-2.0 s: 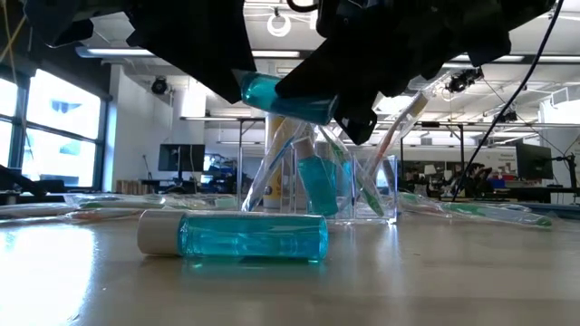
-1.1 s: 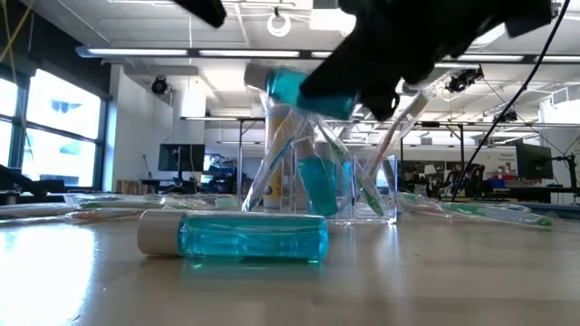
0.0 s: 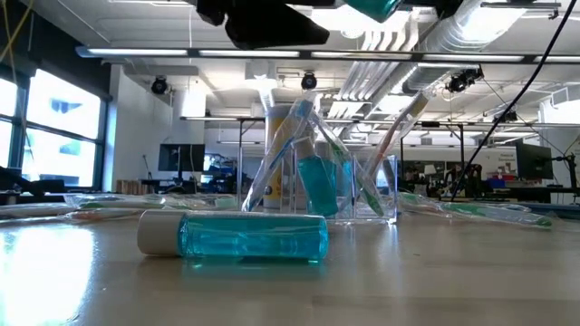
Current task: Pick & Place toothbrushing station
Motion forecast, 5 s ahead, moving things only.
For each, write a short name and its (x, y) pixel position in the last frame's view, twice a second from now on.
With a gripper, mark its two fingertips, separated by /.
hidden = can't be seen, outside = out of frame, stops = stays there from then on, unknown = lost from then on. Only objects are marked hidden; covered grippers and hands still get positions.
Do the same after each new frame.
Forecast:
blue mouthwash bottle: (355, 0) (362, 0) (369, 0) hidden hidden hidden hidden hidden hidden hidden hidden
robot's left gripper: (329, 37)/(337, 3) outside outside outside outside outside outside outside outside outside outside

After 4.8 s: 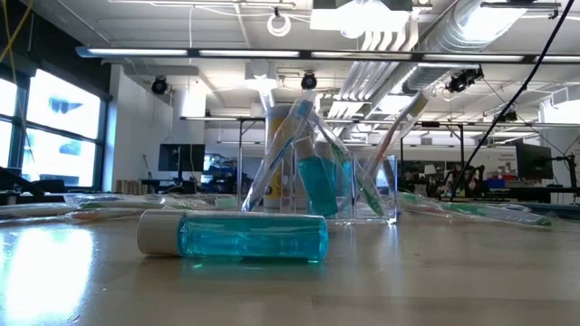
blue mouthwash bottle: hidden (330, 0) (324, 2) (320, 5) (318, 10) (317, 15) (317, 16) (319, 20) (340, 32) (355, 58) (328, 104)
robot's left gripper: outside outside outside outside outside outside outside (323, 3)/outside (316, 23)/(317, 6) (276, 87)/(279, 83) (247, 119)/(246, 117)
robot's right gripper: outside outside outside outside outside outside outside outside outside/(312, 3) (318, 19)/(321, 26) (294, 83)/(300, 85)

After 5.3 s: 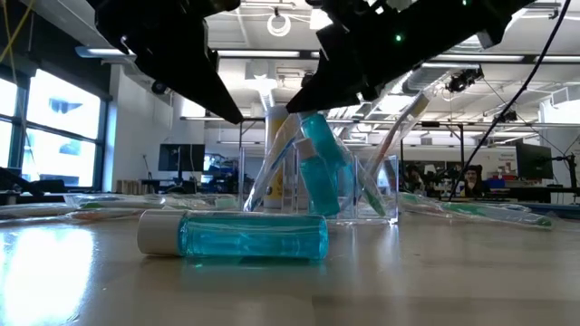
blue mouthwash bottle: (320, 132) (322, 161) (324, 178) stops
wrapped green toothbrush: (152, 202) (152, 202) (152, 202) (152, 202) (152, 202) (152, 202) (154, 202) (160, 201) (164, 174) (167, 101) hidden
robot's left gripper: (244, 119)/(242, 118) (244, 119)/(242, 118) (244, 119)/(243, 117) (216, 136)/(209, 142) (149, 155)/(142, 167) (148, 176)/(149, 182) (149, 202)/(151, 207) (144, 214)/(145, 220) (154, 185)/(154, 186) (149, 80)/(149, 81) outside
robot's right gripper: (288, 107)/(294, 108) (285, 115)/(299, 118) (291, 74)/(310, 81) outside outside outside/(361, 4) outside/(362, 7) outside/(362, 9) outside/(364, 13) outside/(364, 14) outside

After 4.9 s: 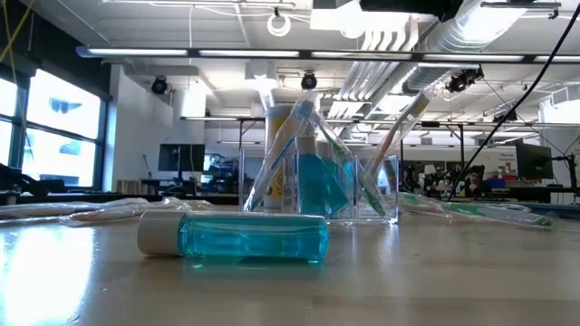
wrapped green toothbrush: hidden hidden (251, 18) (266, 62) (279, 97) (284, 107) (288, 112) (295, 113) (299, 139) (300, 145) (300, 145)
robot's left gripper: outside outside (242, 5)/(242, 3) (268, 83)/(268, 82) (286, 118)/(286, 117) (285, 137)/(284, 136) (285, 140)/(284, 138) (293, 143)/(292, 141) (294, 148)/(291, 138) (293, 133)/(291, 124) (255, 105)/(230, 93)
robot's right gripper: outside/(362, 7) outside outside outside outside outside outside outside outside outside outside

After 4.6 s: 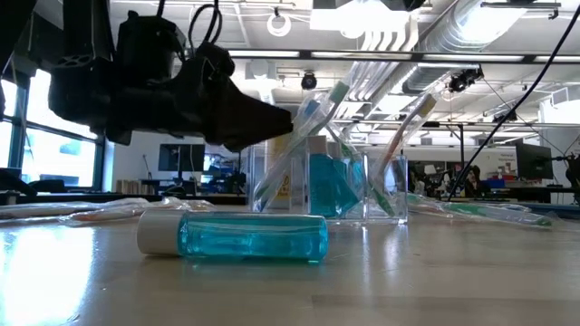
blue mouthwash bottle: (234, 235) (234, 235) (234, 235) (234, 235) (234, 235) (236, 235) (241, 234) (233, 233) (257, 137) (280, 58) (280, 74)
robot's left gripper: (291, 127)/(289, 117) (236, 114)/(203, 105) (213, 108)/(170, 95) (222, 140)/(123, 100) (230, 149)/(160, 125) (220, 219)/(163, 234) (244, 262)/(189, 274) (228, 261)/(201, 269) (253, 90)/(228, 109) (291, 54)/(264, 79) (296, 74)/(269, 97)
robot's right gripper: outside outside outside outside outside outside outside outside outside/(389, 30) (333, 30)/(328, 100) (302, 56)/(299, 124)

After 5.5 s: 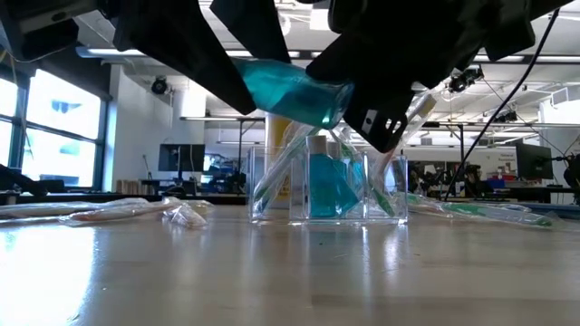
blue mouthwash bottle: (279, 90) (277, 93) (285, 104) (298, 46) (303, 0) (291, 1) (288, 2) (286, 13) (283, 28) (290, 39) (298, 41)
robot's left gripper: (291, 85)/(265, 107) (301, 73)/(249, 119) (283, 33)/(235, 81) outside outside (270, 33)/outside (301, 25)/outside (310, 24)/outside (310, 8)/outside (319, 52)/(320, 44) (322, 53)/(322, 45)
robot's right gripper: (304, 86)/(302, 101) (299, 96)/(298, 103) (306, 118)/(305, 124) (318, 30)/(317, 36) outside (303, 1)/(303, 5) (301, 5)/(301, 8) (303, 10)/(303, 13) (307, 16)/(307, 25) outside/(315, 9) outside/(298, 26)

